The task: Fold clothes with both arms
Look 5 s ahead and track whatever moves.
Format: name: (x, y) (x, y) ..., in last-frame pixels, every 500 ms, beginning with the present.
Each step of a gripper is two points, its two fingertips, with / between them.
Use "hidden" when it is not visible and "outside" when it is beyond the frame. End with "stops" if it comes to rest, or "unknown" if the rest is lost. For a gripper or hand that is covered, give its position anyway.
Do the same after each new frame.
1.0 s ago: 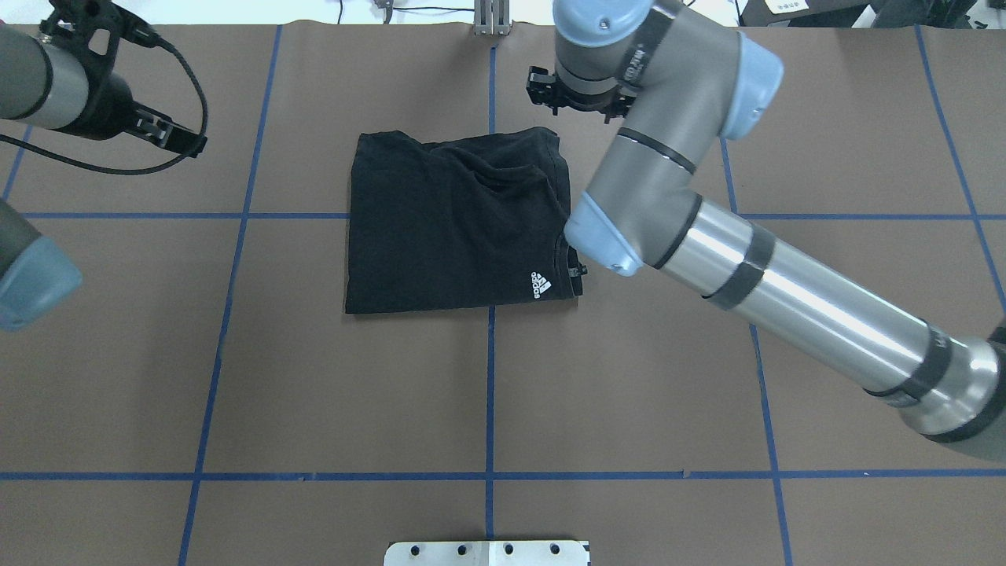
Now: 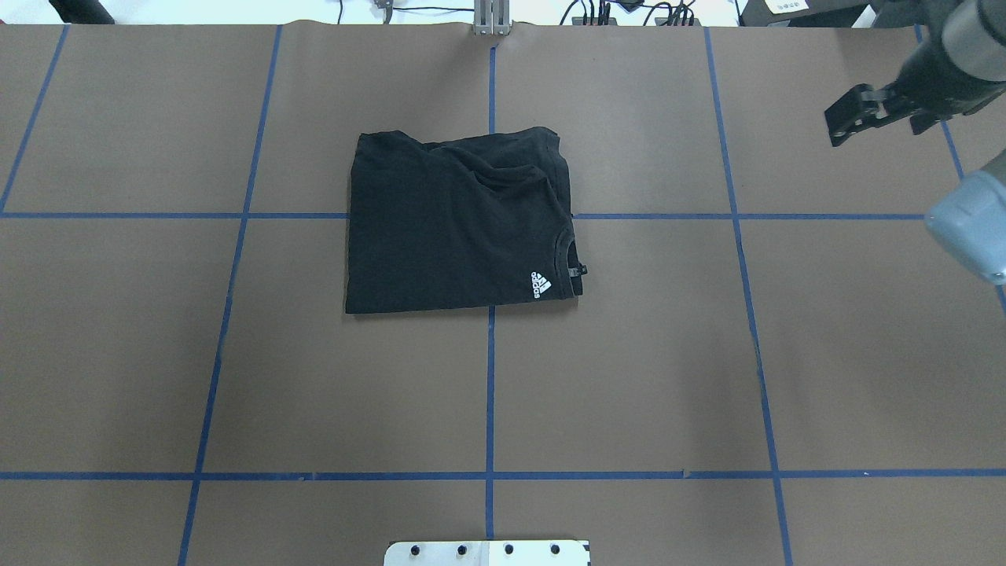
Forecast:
robot's right gripper: (893, 146)/(969, 133) outside outside outside outside outside outside outside stops

